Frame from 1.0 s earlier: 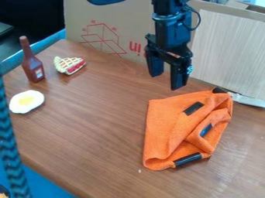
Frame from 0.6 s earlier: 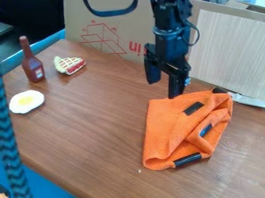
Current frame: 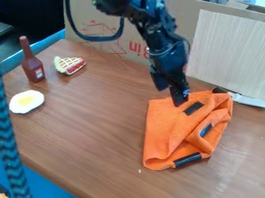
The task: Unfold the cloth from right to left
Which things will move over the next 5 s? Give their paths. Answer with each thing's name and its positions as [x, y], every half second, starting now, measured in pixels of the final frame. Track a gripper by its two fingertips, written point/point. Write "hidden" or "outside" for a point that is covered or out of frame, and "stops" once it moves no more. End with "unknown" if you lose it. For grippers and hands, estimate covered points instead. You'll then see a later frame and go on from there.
orange cloth with black tape: [185, 128] [185, 128] [185, 128] [185, 128] [185, 128] [185, 128] [185, 128] [185, 128] [182, 128] [179, 129] [176, 129]
black robot gripper: [163, 89]/[180, 105] [172, 99]/[189, 112] [179, 101]/[195, 112] [185, 104]/[202, 114] [192, 106]/[208, 116] [194, 109]/[207, 117] [196, 111]/[205, 117] [198, 114]/[203, 118] [186, 112]/[188, 116] [170, 110]/[169, 114] [154, 107]/[149, 112]

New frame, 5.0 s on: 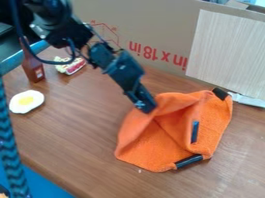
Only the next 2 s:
orange cloth with black tape: [176, 129] [145, 124] [125, 123] [124, 126] [124, 127]
black robot gripper: [154, 107]/[149, 112] [101, 99]/[96, 103] [79, 95]/[74, 103] [78, 94]/[68, 108] [78, 88]/[67, 104]

